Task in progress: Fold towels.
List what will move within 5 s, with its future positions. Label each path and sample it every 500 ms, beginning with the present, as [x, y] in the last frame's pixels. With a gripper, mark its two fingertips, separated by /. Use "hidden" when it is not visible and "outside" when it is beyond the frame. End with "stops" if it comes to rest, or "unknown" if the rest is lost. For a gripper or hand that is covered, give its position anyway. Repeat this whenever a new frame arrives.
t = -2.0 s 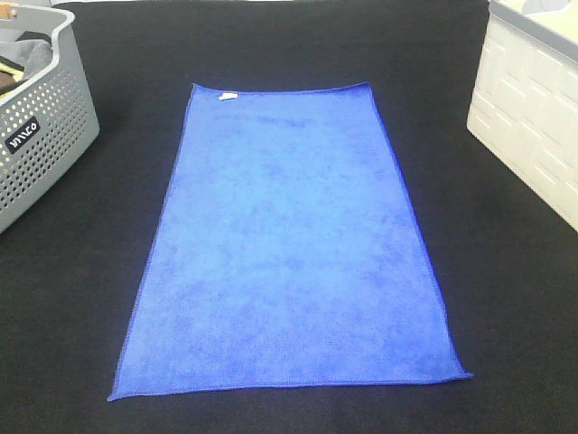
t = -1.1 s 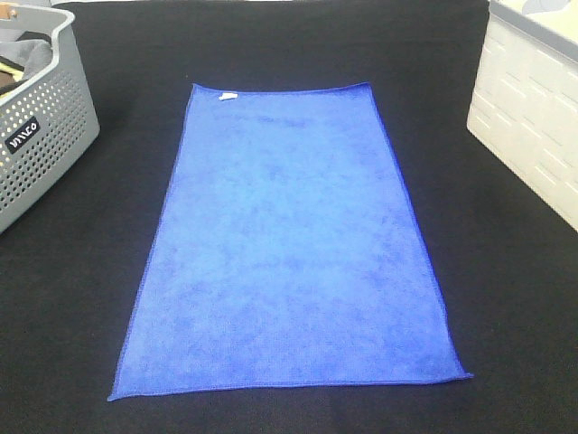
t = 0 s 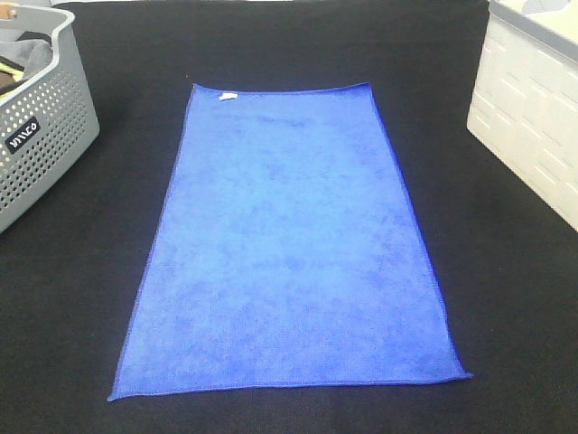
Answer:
left gripper: outside outside outside outside outside outside [45, 276]/[43, 287] [98, 293]/[37, 325] [137, 325]/[79, 351] [149, 325]/[108, 343] [160, 325]/[137, 335]
right gripper: outside outside outside outside outside outside [490, 297]/[542, 313] [462, 287]/[542, 312] [422, 324]/[494, 338] [413, 322]/[468, 335] [404, 320]/[443, 333]

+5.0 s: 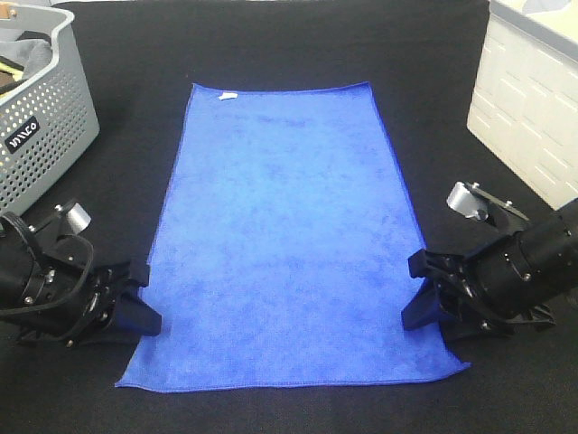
blue towel: [286, 250] [286, 250] [285, 250] [285, 261] [289, 286] [288, 254] [285, 207] [285, 178] [284, 167] [283, 169] [284, 173]
left gripper: [160, 325]/[137, 335] [157, 329]/[140, 338] [149, 340]/[142, 347] [131, 356]/[126, 362] [115, 392]/[110, 399] [129, 317]/[124, 323] [160, 195]/[155, 200] [175, 122]/[170, 126] [181, 100]/[177, 105] [191, 111]/[168, 114] [204, 133]/[149, 132]
right gripper: [404, 320]/[443, 333] [398, 322]/[435, 334] [402, 333]/[430, 343] [420, 335]/[444, 344] [443, 371]/[465, 382] [423, 291]/[439, 299] [386, 177]/[395, 182] [374, 120]/[382, 124] [368, 112]/[377, 115] [360, 121]/[384, 126] [353, 130]/[400, 137]

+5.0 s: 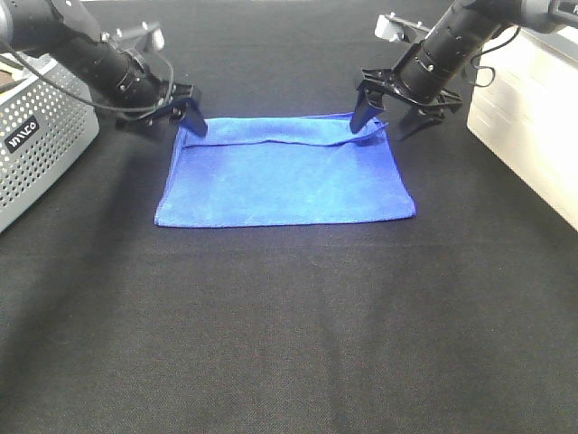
blue towel: [284, 173] [284, 173] [284, 173] [284, 173] [283, 173] [280, 184] [274, 207] [271, 191] [269, 179] stops
left gripper: [204, 133]/[149, 132] [187, 158]/[134, 165] [174, 181]/[124, 195] [187, 192]/[143, 203] [194, 203]/[160, 212] [166, 228]/[159, 230] [141, 247]/[134, 250] [144, 198]/[138, 200] [162, 160]/[156, 163] [176, 163]/[156, 168] [185, 161]/[128, 175]
right gripper: [353, 130]/[400, 137] [367, 149]/[417, 158] [378, 167]/[429, 177] [377, 185]/[418, 189] [378, 201]/[406, 201] [389, 215]/[397, 215] [403, 231]/[411, 230] [399, 194]/[407, 194] [381, 164]/[391, 164] [369, 163]/[393, 166] [355, 162]/[412, 177]

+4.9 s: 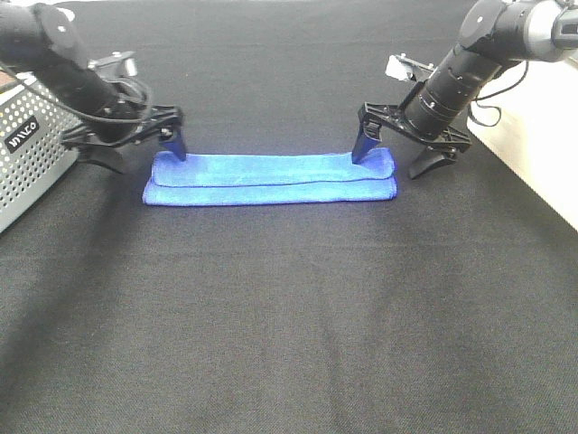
blue towel: [270, 179] [270, 179] [264, 178] [237, 170] [238, 167] [263, 171] [272, 174] [275, 175] stops
left gripper: [183, 158]/[124, 172] [191, 168]/[139, 183] [169, 167]/[148, 173] [141, 133]/[133, 136] [188, 111]/[180, 114] [268, 106]/[248, 115] [309, 86]/[266, 108] [264, 52]/[215, 78] [233, 43]/[184, 68] [234, 47]/[185, 72] [234, 48]/[185, 73]
right gripper: [355, 162]/[412, 176] [355, 162]/[413, 177] [355, 162]/[413, 177] [352, 164]/[410, 181] [354, 146]/[415, 165] [361, 126]/[423, 145] [364, 124]/[427, 143] [294, 75]/[344, 119] [244, 88]/[288, 137] [262, 133]/[310, 168] [307, 129]/[357, 157]

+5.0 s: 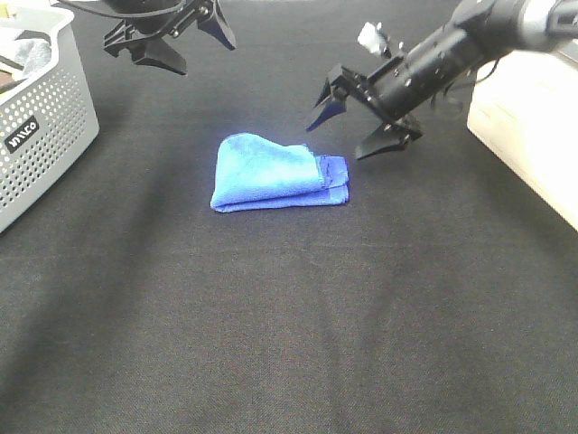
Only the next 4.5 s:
left gripper: [234, 48]/[185, 73] [202, 46]/[148, 60] outside outside outside outside outside outside outside outside
right gripper: [307, 129]/[357, 157] [338, 91]/[400, 117] [392, 51]/[470, 70] [468, 83]/[557, 96] outside outside outside outside outside outside

